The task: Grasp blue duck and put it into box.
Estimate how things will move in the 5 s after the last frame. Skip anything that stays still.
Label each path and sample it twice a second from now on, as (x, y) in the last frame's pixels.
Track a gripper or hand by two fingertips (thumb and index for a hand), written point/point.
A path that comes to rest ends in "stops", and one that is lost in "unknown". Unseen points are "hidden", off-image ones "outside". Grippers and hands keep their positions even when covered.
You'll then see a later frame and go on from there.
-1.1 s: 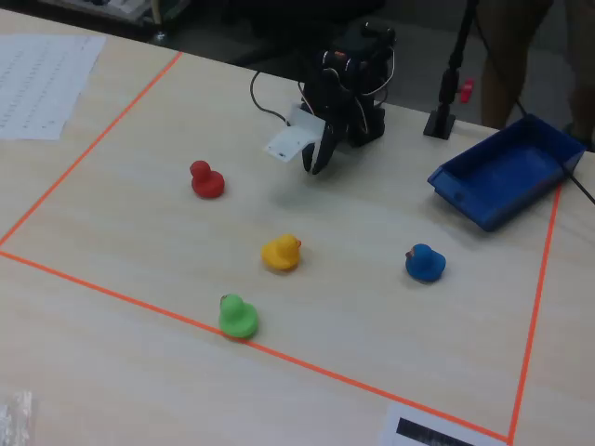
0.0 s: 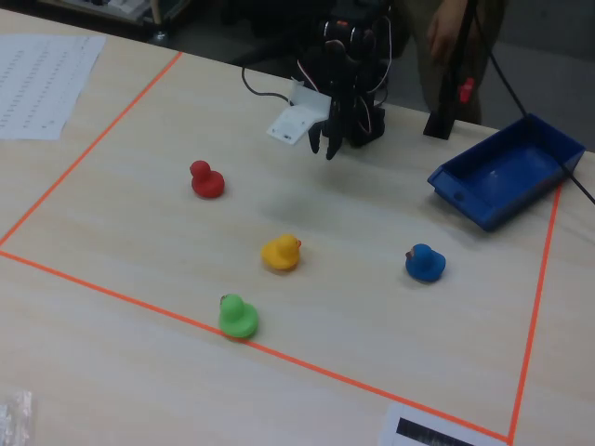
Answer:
blue rubber duck: (425, 263) (425, 263) (425, 263) (424, 263) (422, 243) (436, 218) (460, 197) (484, 177) (484, 187) stops
black robot gripper: (315, 153)/(328, 159) (356, 204)/(386, 212) (394, 248)/(438, 255) (406, 261)/(445, 264) (407, 246)/(434, 247) (428, 215)/(451, 214) (462, 185)/(489, 183) (496, 156)/(528, 151) (382, 156)/(393, 156) (287, 156)/(294, 156) (296, 177)/(302, 178)
human hand: (429, 42)/(434, 59) (408, 30)/(415, 42) (395, 25)/(402, 34) (418, 37)/(423, 49) (422, 39)/(424, 51) (418, 39)/(418, 52) (418, 40)/(418, 51) (418, 41)/(418, 51) outside (278, 13)/(290, 16) outside

